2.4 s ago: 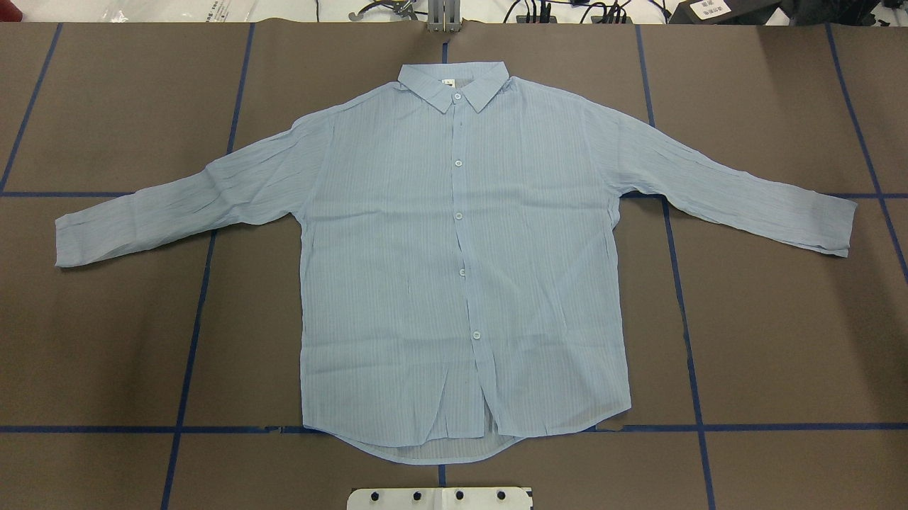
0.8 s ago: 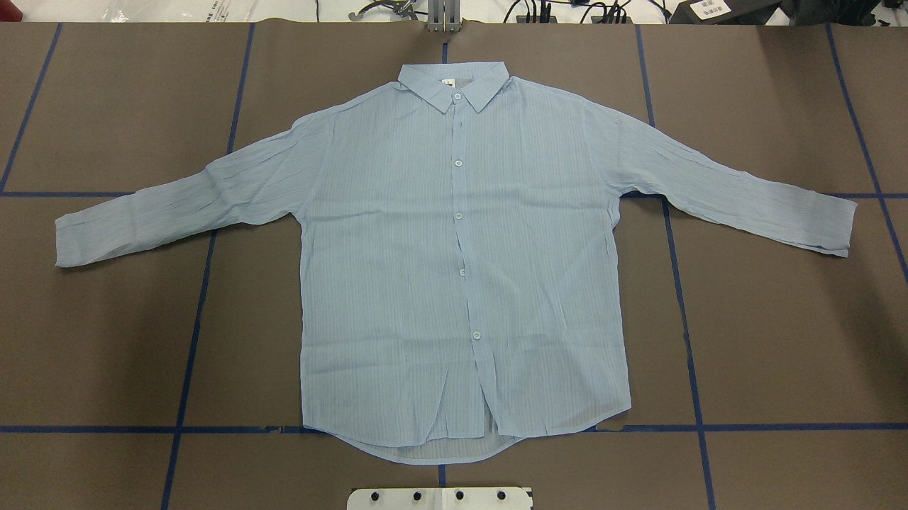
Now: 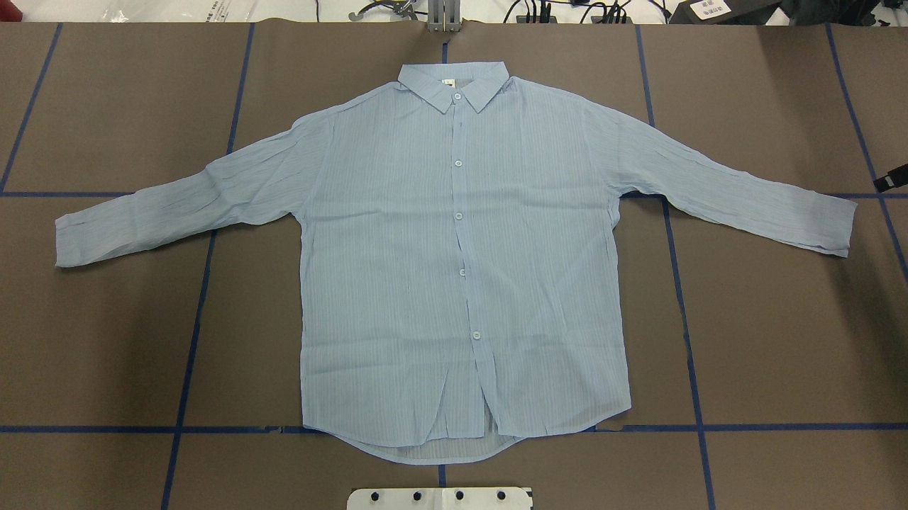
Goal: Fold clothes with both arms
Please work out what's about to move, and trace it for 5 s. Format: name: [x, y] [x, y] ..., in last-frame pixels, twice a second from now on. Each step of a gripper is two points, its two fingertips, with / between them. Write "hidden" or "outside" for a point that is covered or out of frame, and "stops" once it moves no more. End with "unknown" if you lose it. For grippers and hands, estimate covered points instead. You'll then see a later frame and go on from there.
robot's right gripper: [878, 186]/outside [844, 193]/[879, 176] [833, 200]/[867, 183] [834, 208]/[866, 192] [836, 212]/[865, 199] [835, 211]/[858, 200] [838, 210]/[850, 204] [843, 206]/[844, 205] [845, 184]/[845, 183] [842, 145]/[842, 145] [826, 112]/[826, 112]

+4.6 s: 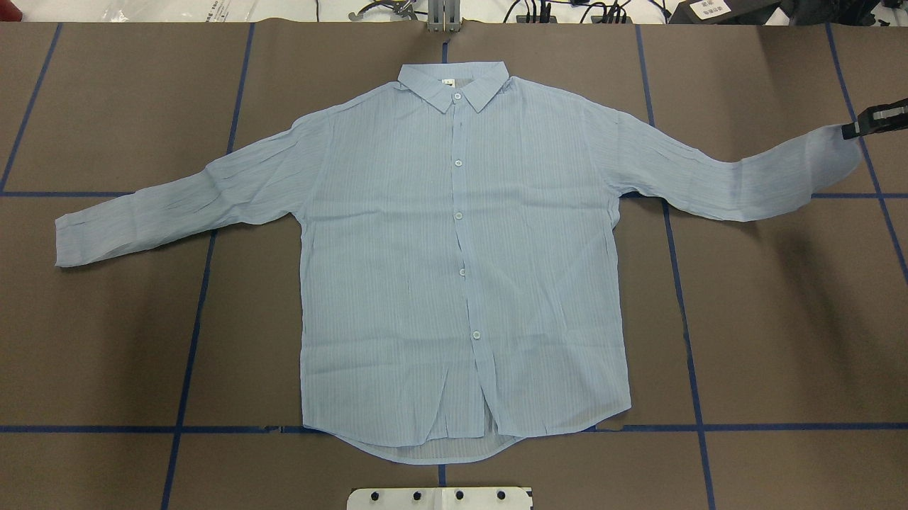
light blue button-up shirt: [461, 252] [457, 251] [445, 253] [438, 254] [434, 256] stops
robot's right gripper: [844, 134]/[844, 134] [803, 109]/[804, 109] [678, 119]/[678, 119] [578, 123]/[578, 123] [511, 111]/[511, 111] [442, 111]/[442, 112] [406, 118]/[406, 118] [394, 119]/[394, 120] [388, 120]/[389, 120] [356, 115]/[393, 115] [359, 111]/[412, 112]

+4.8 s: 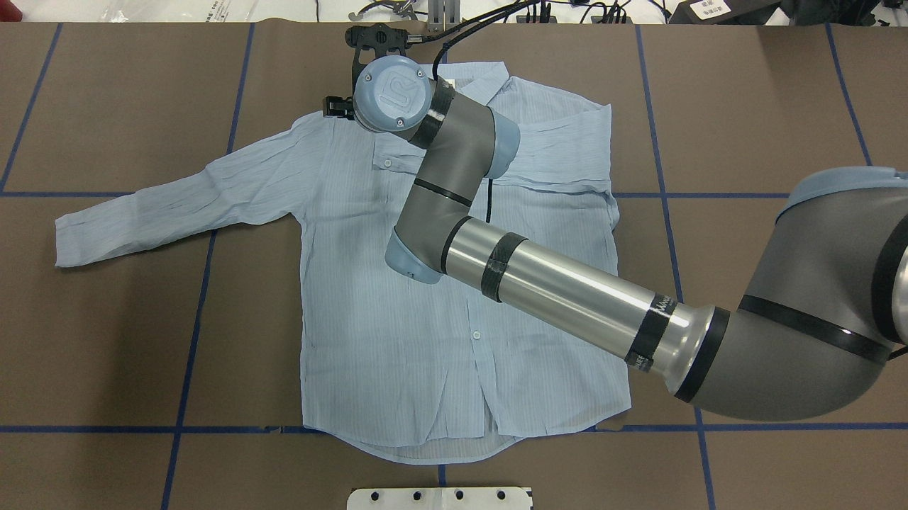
robot's left gripper: outside outside [3, 226]/[51, 213] [20, 250]/[69, 236] [34, 252]/[76, 241] [46, 257]/[82, 247] [42, 259]/[77, 249] [44, 258]/[75, 250] [42, 258]/[74, 249] [34, 261]/[66, 252] [36, 262]/[68, 254]
robot's right gripper: [347, 112]/[399, 114] [392, 115]/[446, 117] [506, 140]/[564, 137] [575, 157]/[634, 148] stops

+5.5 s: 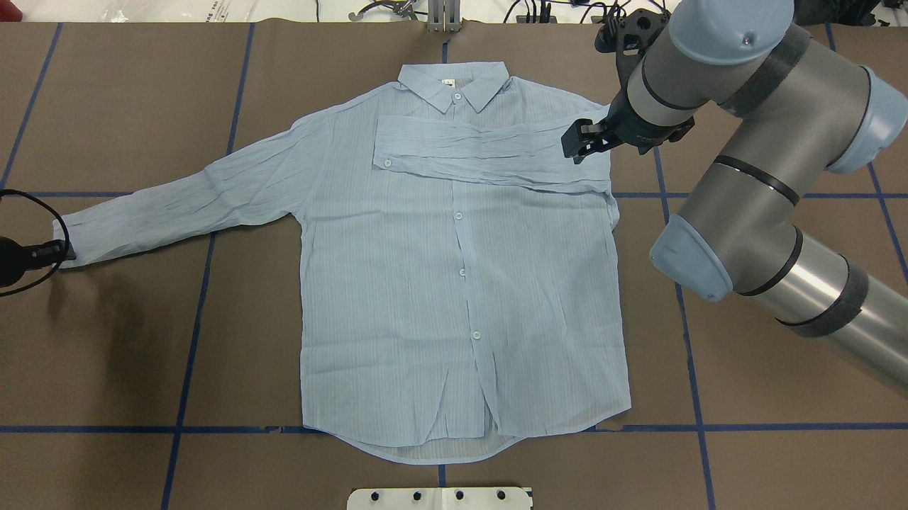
robot's left gripper: [38, 262]/[70, 254] [40, 263]/[70, 255] [41, 263]/[71, 255] [46, 262]/[67, 257] [51, 261]/[64, 257] [48, 261]/[66, 257] [47, 262]/[66, 257] [51, 262]/[66, 258] [61, 259]/[61, 259] [80, 229]/[80, 229] [166, 143]/[167, 143]
robot's right gripper: [577, 159]/[636, 149] [577, 159]/[637, 150] [578, 158]/[637, 149] [578, 158]/[637, 149] [579, 156]/[638, 147] [579, 156]/[639, 147] [579, 155]/[639, 147] [580, 155]/[639, 146] [581, 156]/[640, 147] [594, 164]/[653, 155] [622, 185]/[680, 177]

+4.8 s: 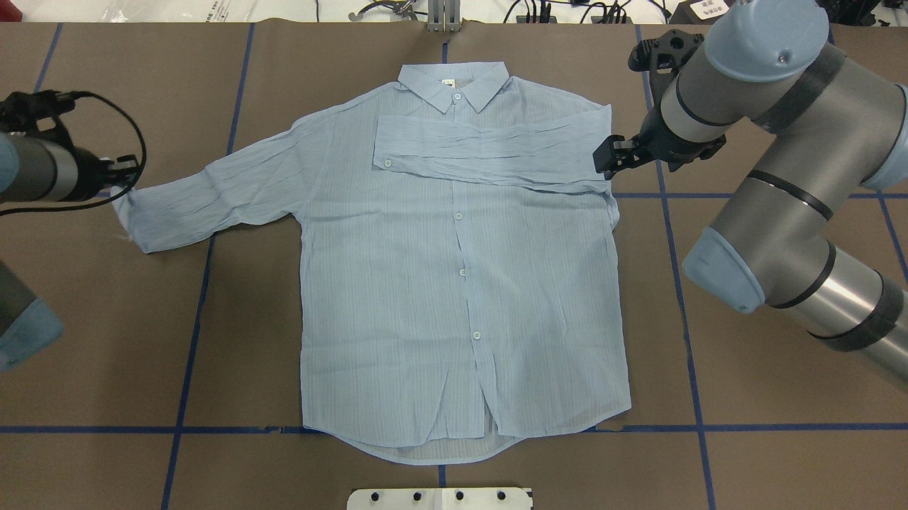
light blue button-up shirt: [437, 258] [445, 257] [457, 260] stops
robot's left gripper: [125, 180]/[125, 180] [226, 106]/[226, 106] [365, 111]/[365, 111] [447, 158]/[447, 158] [501, 172]/[501, 172] [476, 153]/[476, 153] [378, 114]/[378, 114] [287, 34]/[287, 34] [252, 9]/[252, 9] outside [399, 22]/[399, 21]
robot's right gripper: [608, 174]/[667, 167] [648, 200]/[706, 191] [694, 207]/[753, 197] [704, 207]/[763, 197] [706, 207]/[765, 197] [708, 206]/[767, 195] stops

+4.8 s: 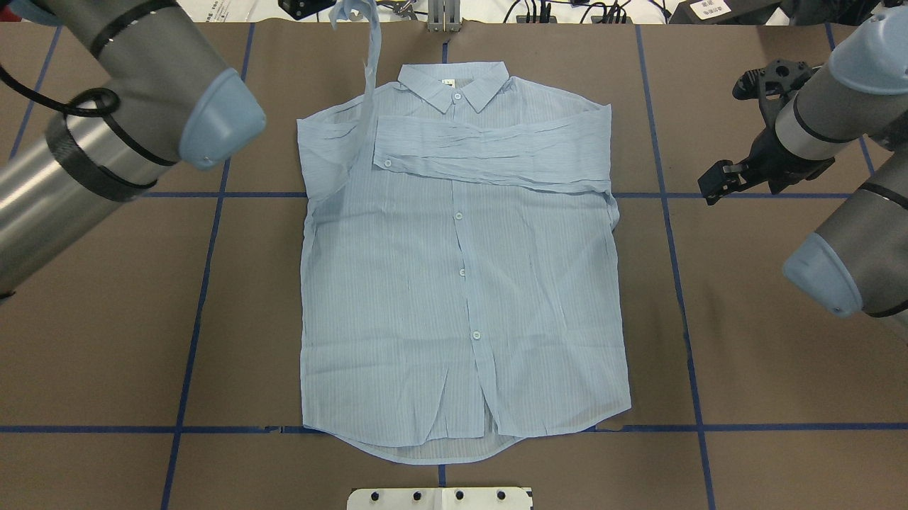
robot's left gripper: outside [443, 77]/[443, 77] [493, 152]/[493, 152] [522, 182]/[522, 181] [536, 190]/[543, 183] [496, 213]/[537, 182] [441, 225]/[488, 196] [365, 255]/[419, 236] [317, 280]/[372, 265] [308, 283]/[364, 268] [310, 284]/[365, 270]
robot's right gripper: [709, 199]/[768, 189] [711, 198]/[770, 188] [712, 198]/[771, 188] [718, 195]/[777, 186] [723, 193]/[783, 184] [722, 190]/[782, 182] [717, 189]/[777, 182] [675, 227]/[730, 228] [632, 299]/[687, 302] [605, 361]/[661, 363] [598, 394]/[653, 394]

